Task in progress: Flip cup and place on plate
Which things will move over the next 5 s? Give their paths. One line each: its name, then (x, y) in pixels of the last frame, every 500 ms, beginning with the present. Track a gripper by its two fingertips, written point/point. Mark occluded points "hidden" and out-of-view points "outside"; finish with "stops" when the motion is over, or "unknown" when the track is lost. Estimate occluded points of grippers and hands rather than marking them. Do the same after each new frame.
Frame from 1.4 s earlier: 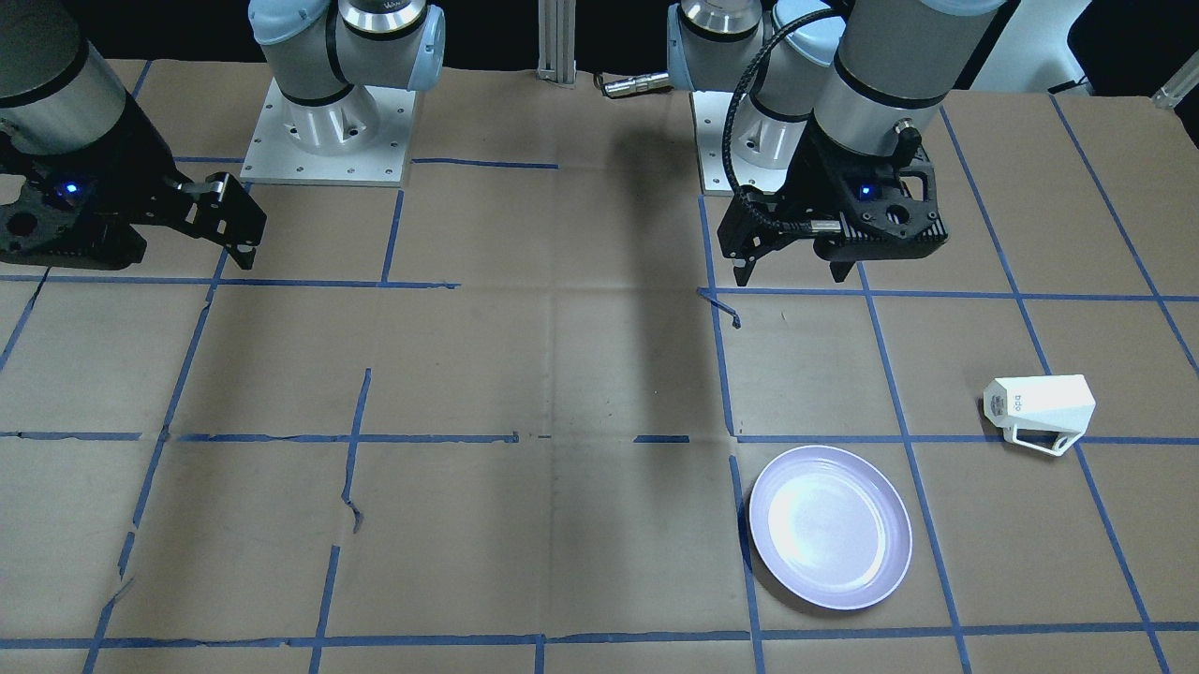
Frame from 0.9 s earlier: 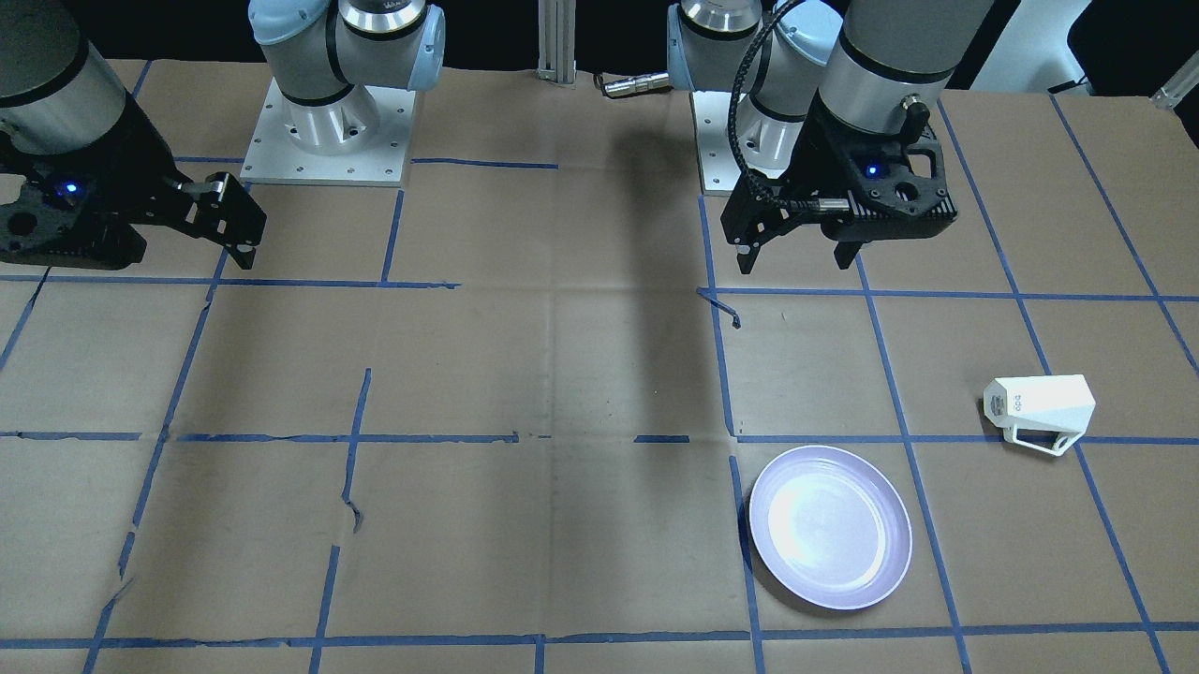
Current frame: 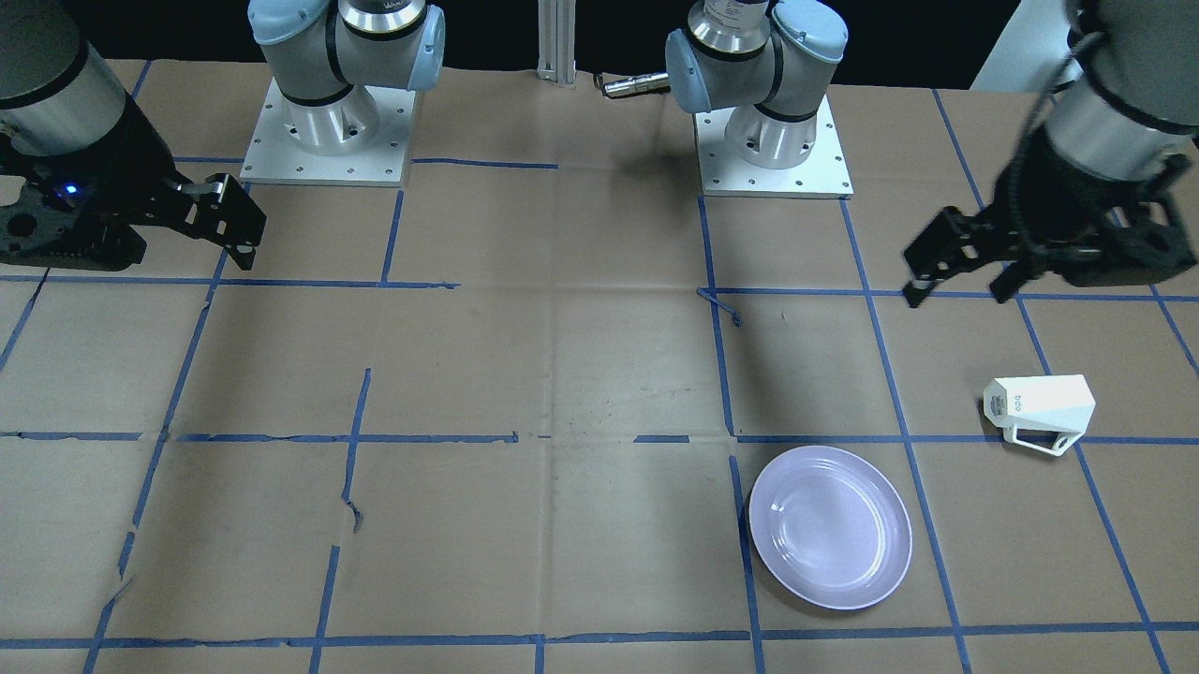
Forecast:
white faceted cup: (1038, 408) (1038, 408) (1038, 408) (1038, 408) (1038, 408) (1038, 408) (1038, 408) (1049, 402) (1084, 383) (1119, 365) (1101, 376)
robot's left gripper: (979, 297)/(899, 301) outside/(1135, 312) outside outside (1145, 392)/(1141, 363) (1079, 400)/(1088, 365) (1057, 401)/(1071, 364) (1064, 407)/(1073, 385) (1080, 401)/(1081, 399) (1145, 368)/(1147, 367) (1182, 339)/(1184, 338)

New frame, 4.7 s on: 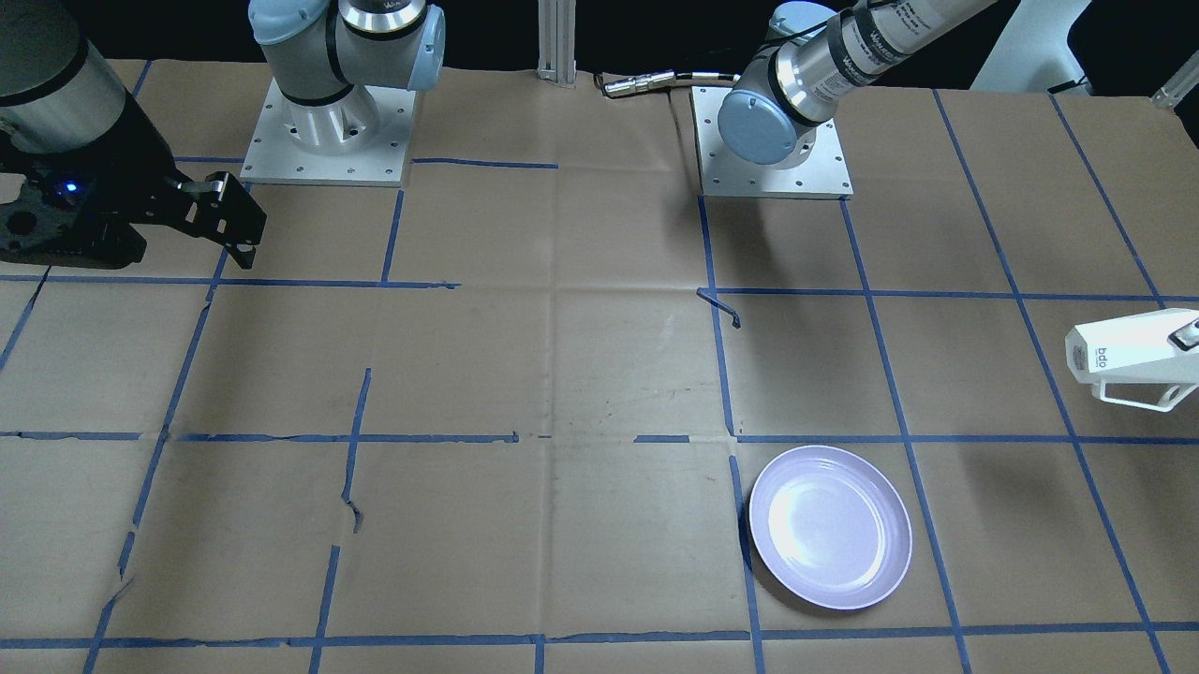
white faceted cup: (1135, 356) (1071, 395) (1006, 433) (948, 463) (897, 485) (850, 505) (847, 502) (844, 496) stops
robot's left gripper: (1174, 347)/(1175, 346) (1161, 354)/(1161, 353) (1040, 424)/(1037, 424) (897, 477)/(893, 478) (830, 505)/(827, 506) (820, 512)/(817, 512) (833, 508)/(799, 514) (865, 461)/(785, 472) (846, 323)/(763, 331) (832, 237)/(748, 245) (831, 234)/(745, 241)

